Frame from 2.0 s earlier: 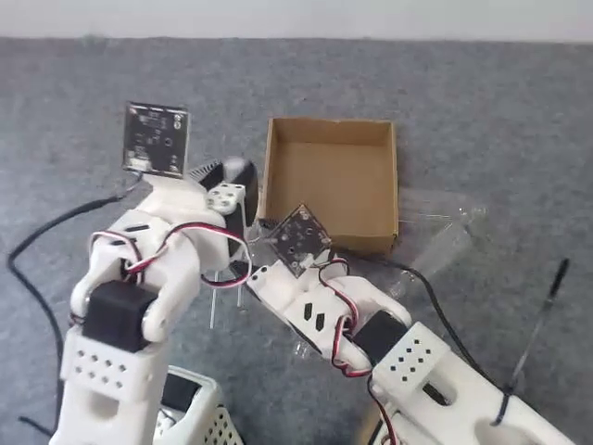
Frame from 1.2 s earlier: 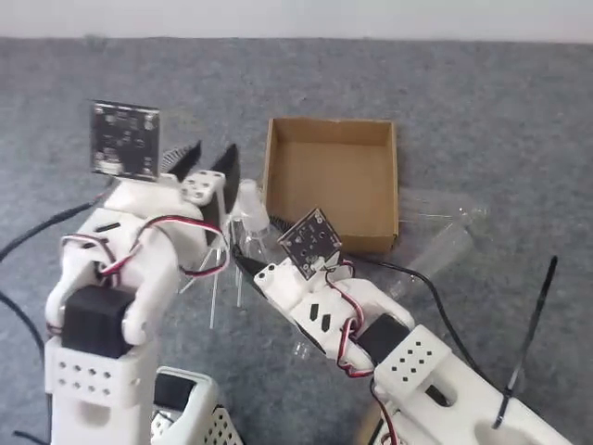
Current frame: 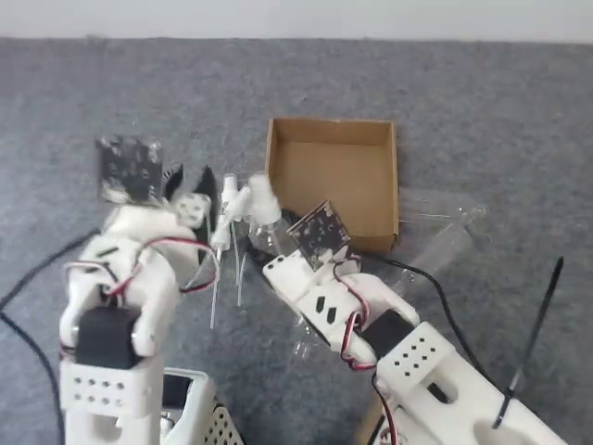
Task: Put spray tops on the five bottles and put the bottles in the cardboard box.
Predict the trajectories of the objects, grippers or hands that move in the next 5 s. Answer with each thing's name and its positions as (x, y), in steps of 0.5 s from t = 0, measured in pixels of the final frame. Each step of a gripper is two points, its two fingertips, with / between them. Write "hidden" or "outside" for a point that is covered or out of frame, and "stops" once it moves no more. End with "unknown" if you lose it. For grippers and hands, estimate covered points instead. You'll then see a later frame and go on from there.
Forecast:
clear plastic bottle: (277, 256) (273, 216) (269, 176) (289, 184) (305, 150) (309, 138) (305, 144) (301, 146) (299, 146) (297, 146) (294, 146)
white spray top: (266, 211) (261, 168) (256, 125) (286, 135) (302, 101) (306, 93) (301, 105) (296, 109) (295, 109) stops
left gripper: (182, 165)/(208, 166) (205, 188)/(244, 197) (228, 211)/(281, 229) (228, 210)/(280, 224) (204, 205)/(225, 208) (192, 202)/(198, 201) stops
right gripper: (246, 243)/(284, 210) (242, 203)/(282, 175) (238, 162)/(281, 140) (256, 158)/(299, 136) (272, 118)/(314, 105) (280, 108)/(320, 99) (279, 120)/(316, 110) (275, 122)/(314, 113) (272, 121)/(313, 113) stops

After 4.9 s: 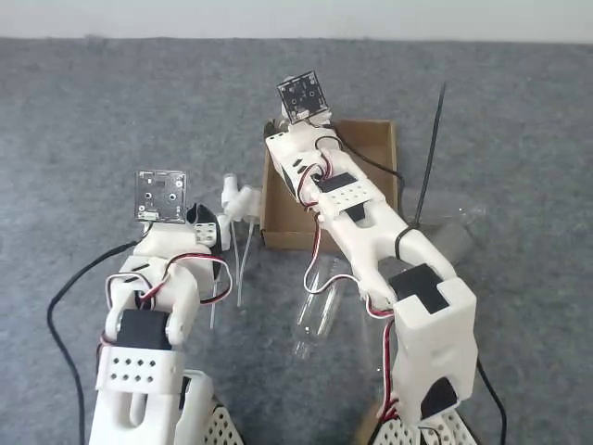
right gripper: (268, 123)/(310, 113) (268, 122)/(309, 111) (270, 66)/(313, 60) (280, 66)/(326, 57) (312, 120)/(357, 106) (392, 171)/(435, 157) (466, 181)/(507, 175) (452, 182)/(490, 176) (437, 183)/(473, 177) (436, 186)/(470, 194) (435, 189)/(466, 210)

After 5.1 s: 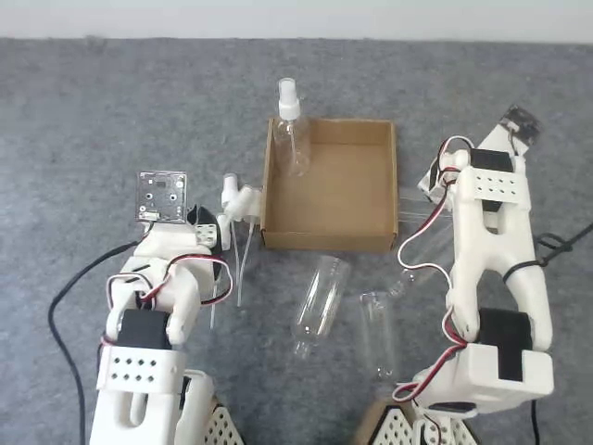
clear plastic bottle: (439, 208) (439, 208) (439, 208) (439, 208) (439, 208) (447, 204) (470, 204) hidden hidden hidden hidden
right gripper: (435, 189)/(465, 213) (428, 181)/(460, 214) (429, 170)/(461, 204) (429, 178)/(457, 213) (430, 187)/(454, 222) (445, 186)/(468, 217) (472, 187)/(494, 215) (511, 206)/(538, 225) (518, 233)/(551, 232) (493, 267)/(523, 238) (482, 285)/(509, 255)

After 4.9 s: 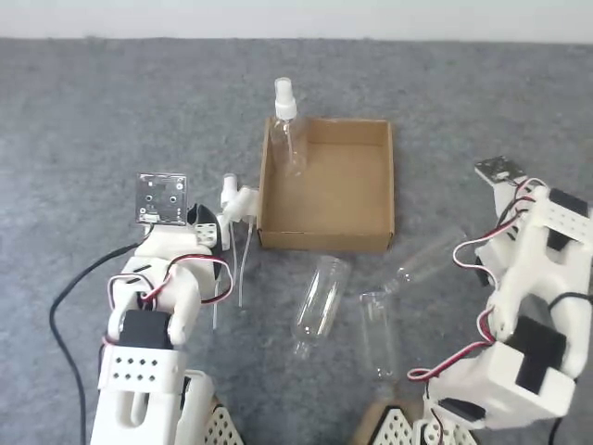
white spray top: (227, 221) (227, 221) (227, 221) (227, 221) (227, 221) (223, 222) (219, 225) (219, 230) (215, 230) (202, 235) (196, 260)
white spray top: (230, 209) (230, 209) (230, 209) (230, 209) (230, 209) (219, 211) (205, 213) (200, 214) stops
white spray top: (219, 251) (219, 251) (219, 251) (219, 251) (219, 251) (217, 252) (213, 253) (206, 255) stops
left gripper: (195, 204)/(201, 204) (195, 204)/(201, 204) (176, 201)/(183, 201) (192, 198)/(211, 202) (208, 196)/(236, 203) (211, 198)/(240, 203) (209, 200)/(238, 204) (209, 201)/(237, 204) (210, 200)/(232, 202) (195, 194)/(217, 196) (188, 217)/(211, 220)

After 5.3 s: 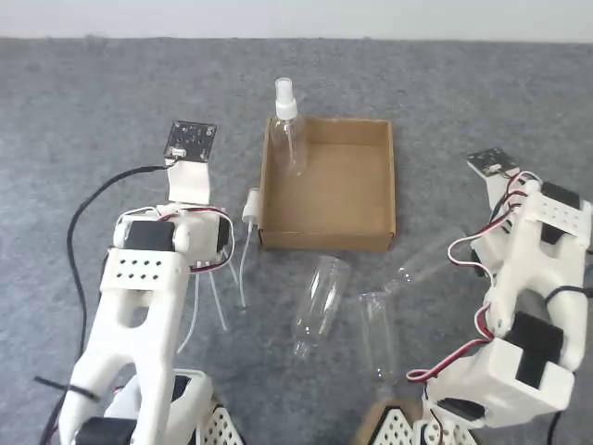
clear plastic bottle: hidden hidden hidden hidden (270, 260) (265, 263) (257, 278) (256, 282) (256, 283) (255, 278) (255, 270)
white spray top: (196, 266) (196, 266) (193, 255) (177, 217) (151, 164) (180, 136) (199, 145) (199, 151) (197, 154) (207, 167) (225, 188)
left gripper: (188, 225)/(211, 228) (188, 225)/(211, 228) (185, 213)/(209, 216) (164, 174)/(191, 175) (125, 121)/(157, 115) (154, 94)/(183, 86) (177, 102)/(204, 94) (179, 108)/(205, 100) (176, 112)/(202, 104) (187, 129)/(213, 124) (205, 151)/(231, 151)
right gripper: (478, 274)/(507, 245) (481, 279)/(509, 250) (474, 257)/(508, 230) (407, 227)/(446, 201) (269, 249)/(305, 221) (237, 259)/(270, 227) (226, 275)/(258, 241) (225, 279)/(255, 244) (226, 281)/(256, 245) (225, 276)/(254, 236) (225, 267)/(252, 224)

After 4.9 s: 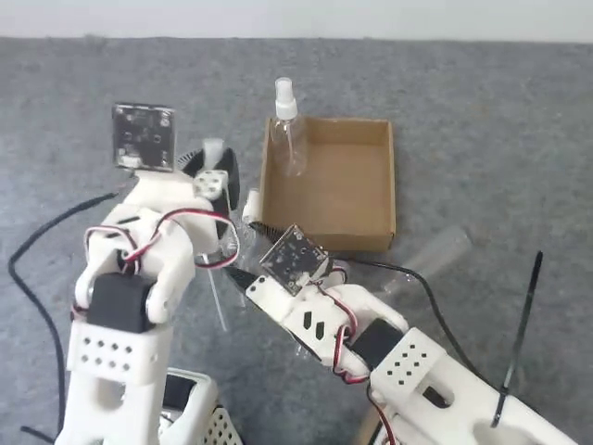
clear plastic bottle: (254, 270) (262, 269) (265, 269) (266, 269) (266, 269) (266, 268) (266, 268) (292, 215) (285, 173) (264, 202) (290, 187)
white spray top: (221, 183) (238, 210) (246, 223) (248, 224) (250, 225) (251, 226) (251, 226) (288, 167) (282, 118) (254, 150) (289, 133)
left gripper: (203, 149)/(229, 148) (214, 160)/(242, 163) (205, 159)/(233, 162) (212, 168)/(232, 168) (220, 171)/(236, 173) (201, 172)/(216, 174) (176, 173)/(190, 174) (200, 197)/(235, 203) (218, 210)/(275, 223) (217, 209)/(277, 225) (212, 208)/(275, 220)
right gripper: (223, 268)/(251, 223) (231, 265)/(258, 225) (233, 261)/(262, 226) (233, 261)/(263, 228) (234, 261)/(264, 228) (235, 259)/(267, 227) (236, 256)/(270, 226) (265, 195)/(308, 172) (256, 146)/(303, 124) (229, 177)/(272, 150) (258, 155)/(304, 132)

